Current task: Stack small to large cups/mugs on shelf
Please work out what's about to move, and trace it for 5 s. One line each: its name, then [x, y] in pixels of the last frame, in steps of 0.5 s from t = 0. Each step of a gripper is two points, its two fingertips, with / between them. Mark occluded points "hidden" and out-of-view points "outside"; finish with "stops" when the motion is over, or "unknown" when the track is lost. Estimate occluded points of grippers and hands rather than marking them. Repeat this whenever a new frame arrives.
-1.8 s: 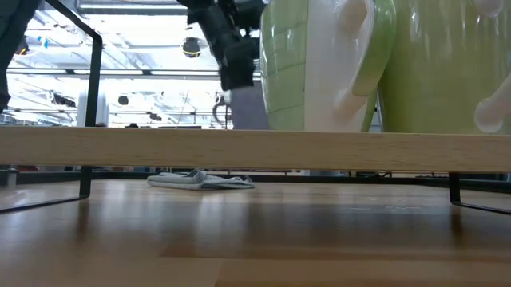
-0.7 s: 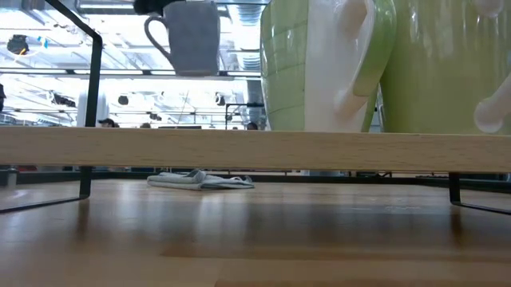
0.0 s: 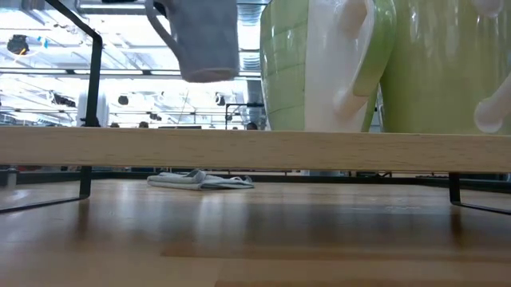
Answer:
gray faceted mug: [200, 32] [199, 38] [189, 42] [183, 49] [200, 52] [193, 54] [189, 55] [187, 56] [193, 55] stops
robot's left gripper: [189, 31]/[189, 31] [193, 29]/[194, 29] [174, 32]/[175, 32] [156, 48]/[156, 48] [169, 50]/[169, 50] [156, 48]/[156, 48] [163, 58]/[163, 58] [161, 68]/[161, 68] [167, 68]/[167, 68] stops

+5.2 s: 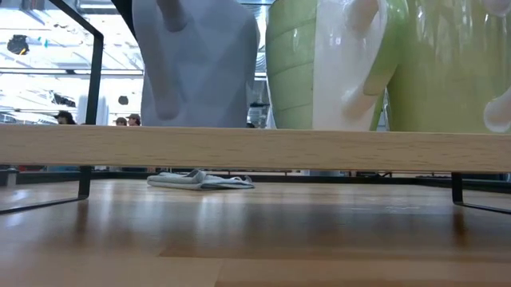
gray faceted mug: [196, 54] [200, 52] [200, 50] [200, 50] [205, 46] [212, 39] [218, 38] [224, 38] stops
green and white ribbed mug: [333, 56] [340, 51] [343, 50] [344, 49] [352, 45] [365, 38] [371, 37] stops
large olive green mug: [454, 50] [460, 48] [461, 47] [462, 46] [466, 44] [473, 39] [476, 38] stops
wooden shelf with black frame: [258, 144] [257, 142] [256, 142] [256, 141] [255, 139] [254, 135] stops
robot's left gripper: [164, 68]/[170, 67] [162, 63]/[169, 61] [158, 61]/[164, 60] [157, 61]/[163, 59] [149, 57]/[162, 55] [143, 30]/[191, 16] [162, 18]/[211, 1] outside outside outside outside
robot's right gripper: [389, 99]/[384, 105] [389, 99]/[384, 105] [389, 99]/[384, 105] [389, 99]/[384, 105] [389, 99]/[384, 105] [389, 99]/[384, 105] [389, 99]/[384, 105] [389, 99]/[384, 105] [389, 98]/[384, 105] [386, 67]/[383, 72] [382, 78]/[384, 80]

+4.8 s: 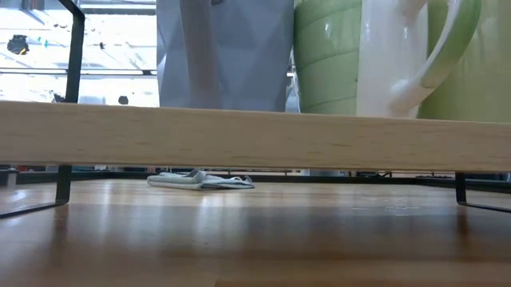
robot's left gripper: outside outside [170, 11]/[179, 10] [158, 47]/[165, 46] [151, 72]/[158, 72] [144, 79]/[153, 80] [128, 89]/[137, 89] [122, 101]/[131, 101] [125, 110]/[134, 111] [125, 111]/[134, 113] [126, 103]/[134, 104]
robot's right gripper: [383, 72]/[383, 75] [381, 82]/[385, 84] [382, 86]/[388, 87] [387, 91]/[395, 92] [393, 96]/[404, 97] [402, 98]/[414, 99] [407, 100]/[419, 101] [406, 103]/[418, 104] [403, 105]/[415, 107] stops

